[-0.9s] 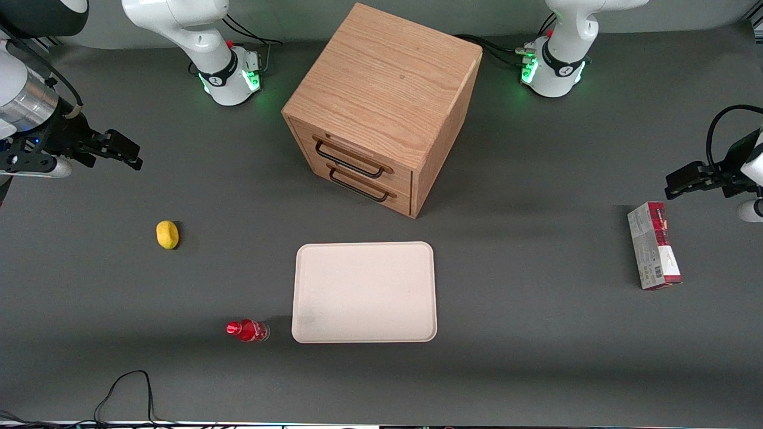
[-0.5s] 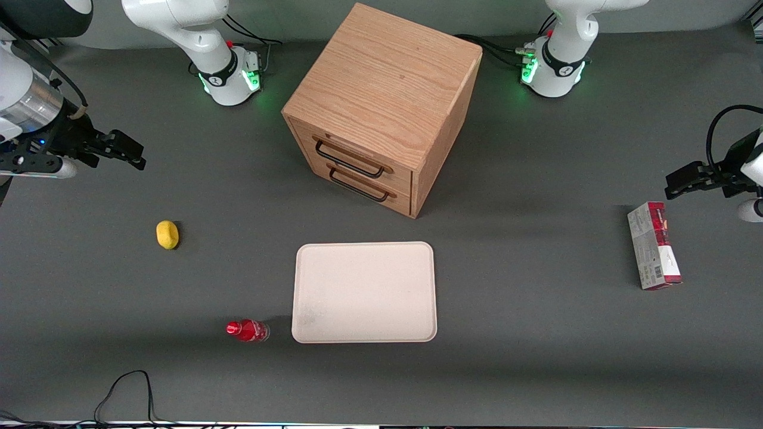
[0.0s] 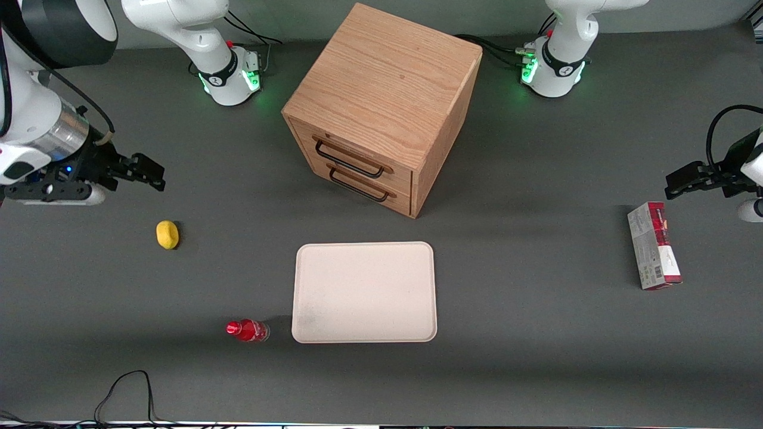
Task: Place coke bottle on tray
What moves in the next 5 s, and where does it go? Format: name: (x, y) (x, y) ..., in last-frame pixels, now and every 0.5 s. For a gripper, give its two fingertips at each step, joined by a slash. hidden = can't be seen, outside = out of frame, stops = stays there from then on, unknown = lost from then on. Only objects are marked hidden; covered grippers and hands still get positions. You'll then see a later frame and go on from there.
red coke bottle: (249, 330) (249, 330) (249, 330) (249, 330) (250, 331) (247, 329) (246, 321) (257, 305) (270, 295) (288, 315) (299, 326)
gripper: (118, 188)/(162, 189) (143, 273)/(187, 273) (210, 323)/(248, 320) (222, 332)/(258, 329) (230, 330)/(258, 326) (234, 329)/(249, 328) (207, 320)/(223, 318) (182, 291)/(200, 292) (251, 289)/(268, 290) (275, 316)/(291, 317) (284, 321)/(299, 322)

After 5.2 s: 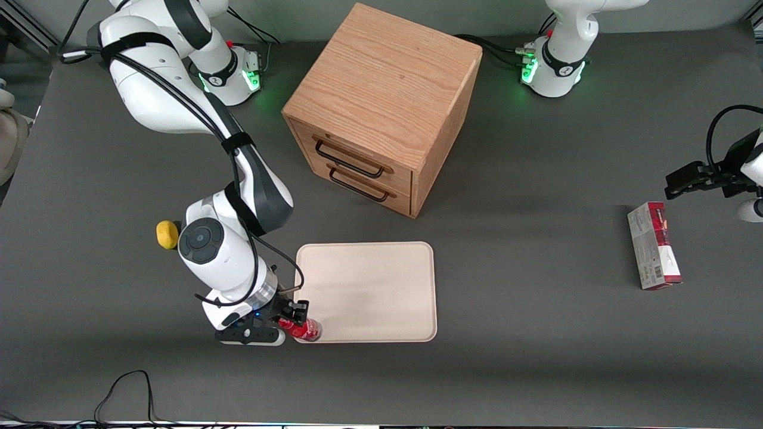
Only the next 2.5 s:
gripper: (286, 323)/(301, 323) (287, 323)/(302, 323) (287, 319)/(302, 320) (278, 321)/(307, 321) (222, 295)/(263, 297) (117, 216)/(158, 220)

